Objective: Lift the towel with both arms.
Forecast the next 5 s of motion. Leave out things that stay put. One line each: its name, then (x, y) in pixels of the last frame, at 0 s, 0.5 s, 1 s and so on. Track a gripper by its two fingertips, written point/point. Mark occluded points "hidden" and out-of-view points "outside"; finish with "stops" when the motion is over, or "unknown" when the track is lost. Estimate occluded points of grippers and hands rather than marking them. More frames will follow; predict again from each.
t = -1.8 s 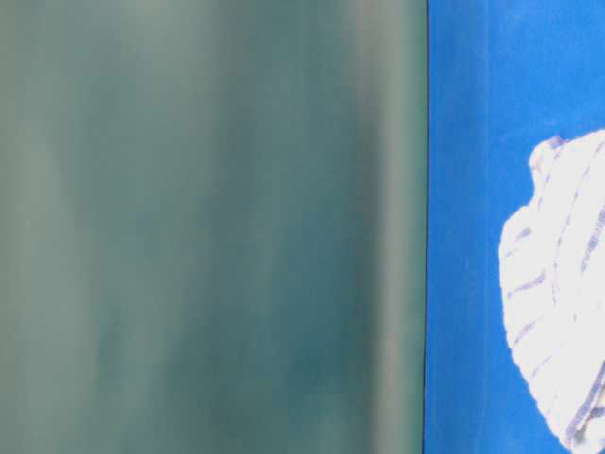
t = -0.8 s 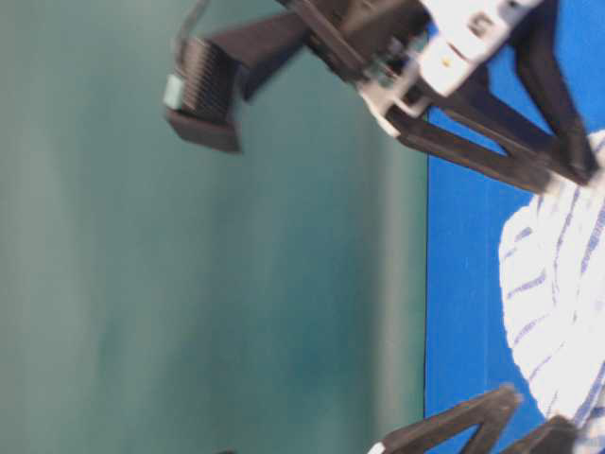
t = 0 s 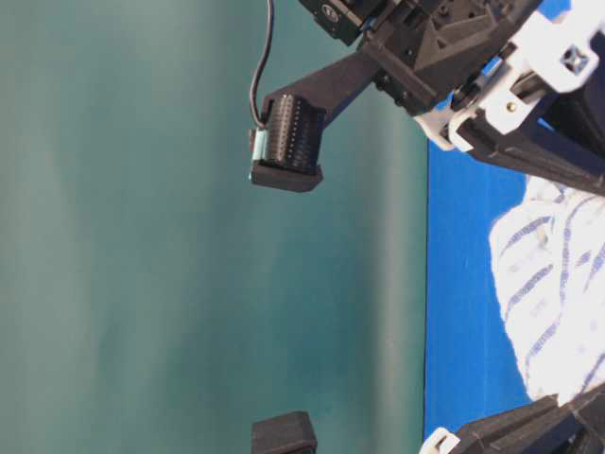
white towel with blue stripes: (558, 287) (450, 279) (268, 276) (112, 282) (208, 282) (556, 284) (556, 284) (556, 284) (556, 284) (521, 284) (434, 286)
right gripper: (603, 197)/(603, 193) (424, 184)/(429, 179) (204, 184)/(216, 177) outside outside (45, 167)/(46, 160) (306, 180)/(332, 166) (535, 176)/(549, 161) (603, 179)/(603, 164) (533, 187)/(535, 173) (357, 187)/(363, 176)
left gripper: (558, 397)/(603, 386) (399, 381)/(426, 380) (202, 367)/(211, 376) outside outside (41, 378)/(45, 390) (313, 376)/(343, 413) (541, 384)/(556, 427) (603, 392)/(603, 427) (531, 395)/(532, 424) (349, 395)/(354, 415)

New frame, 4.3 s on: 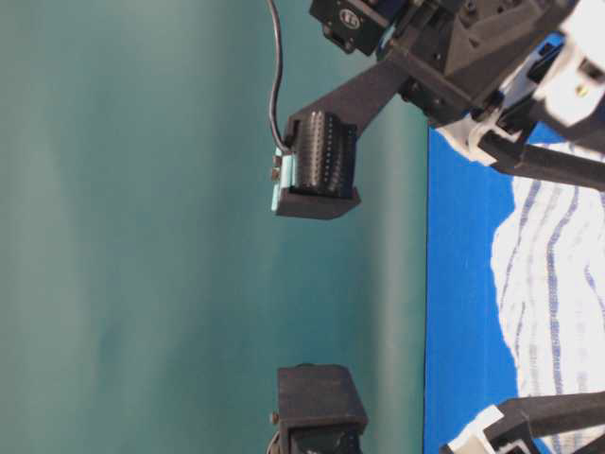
white towel with blue stripes: (556, 284) (469, 286) (383, 287) (258, 302) (172, 290) (239, 262) (425, 211) (541, 180) stops
right gripper: (603, 187)/(603, 172) (429, 187)/(433, 175) (253, 187)/(260, 178) (86, 188)/(95, 182) outside outside outside (77, 158)/(82, 147) (277, 147)/(280, 136) (477, 135)/(478, 125) (603, 128)/(603, 120)
left gripper: (603, 395)/(603, 428) (423, 395)/(426, 418) (240, 395)/(248, 409) (81, 390)/(90, 398) outside outside outside outside outside outside (599, 297)/(603, 316)

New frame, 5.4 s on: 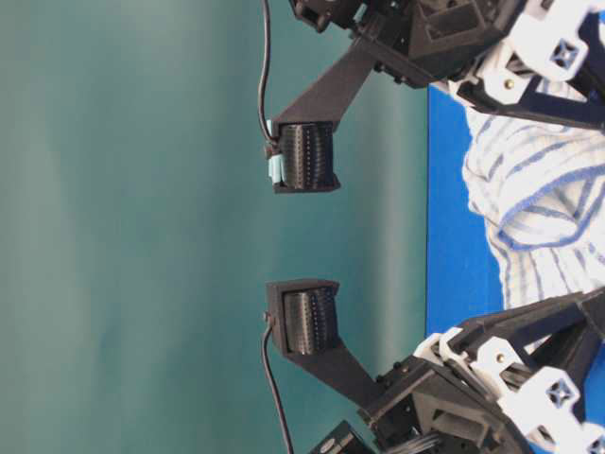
white towel with blue stripes: (543, 182) (531, 182) (403, 219) (260, 233) (182, 233) (173, 226) (334, 208) (547, 187) stops
right gripper: (603, 129)/(603, 123) (549, 148)/(558, 144) (246, 157)/(256, 150) outside outside outside outside outside (335, 83)/(354, 75) (479, 39)/(504, 32) (553, 28)/(567, 21)
left gripper: (603, 291)/(603, 297) (511, 309)/(519, 319) (265, 330)/(273, 339) outside outside outside outside outside (298, 245)/(325, 252) (477, 232)/(510, 235) (579, 225)/(590, 228)

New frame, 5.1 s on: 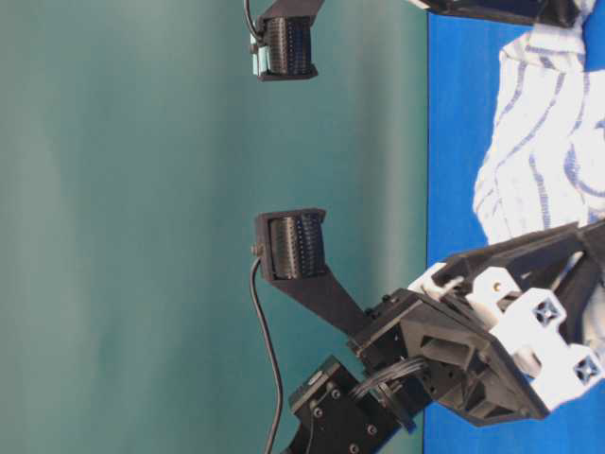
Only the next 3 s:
white towel with blue stripes: (547, 187) (545, 184) (423, 222) (253, 244) (135, 269) (173, 275) (365, 242)
right gripper: (567, 26)/(579, 19) (521, 59)/(531, 53) (301, 121)/(310, 115) (95, 167)/(105, 161) outside outside outside
left gripper: (597, 224)/(603, 226) (535, 243)/(543, 252) (304, 290)/(313, 300) (105, 330)/(114, 340) outside outside outside

